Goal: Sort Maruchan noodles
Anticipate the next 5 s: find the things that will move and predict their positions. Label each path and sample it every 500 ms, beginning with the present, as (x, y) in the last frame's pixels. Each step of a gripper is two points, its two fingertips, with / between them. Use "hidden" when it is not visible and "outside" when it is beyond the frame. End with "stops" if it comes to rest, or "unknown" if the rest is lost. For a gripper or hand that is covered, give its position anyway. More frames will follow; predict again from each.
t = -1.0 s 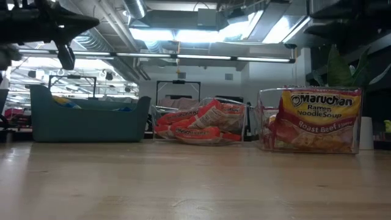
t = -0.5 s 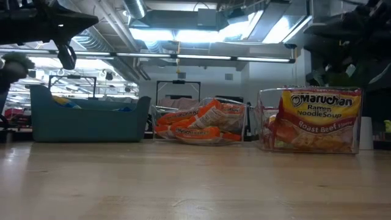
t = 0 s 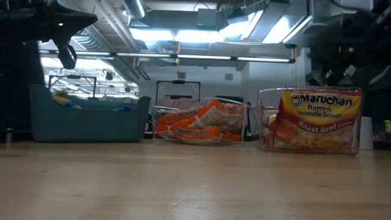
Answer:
robot's left gripper: (97, 18)/(97, 18) (100, 44)/(100, 44) (91, 41)/(91, 41) (83, 36)/(83, 36) (88, 32)/(88, 32) (88, 40)/(88, 40) stops
robot's right gripper: (318, 39)/(309, 53) (311, 55)/(304, 67) stops

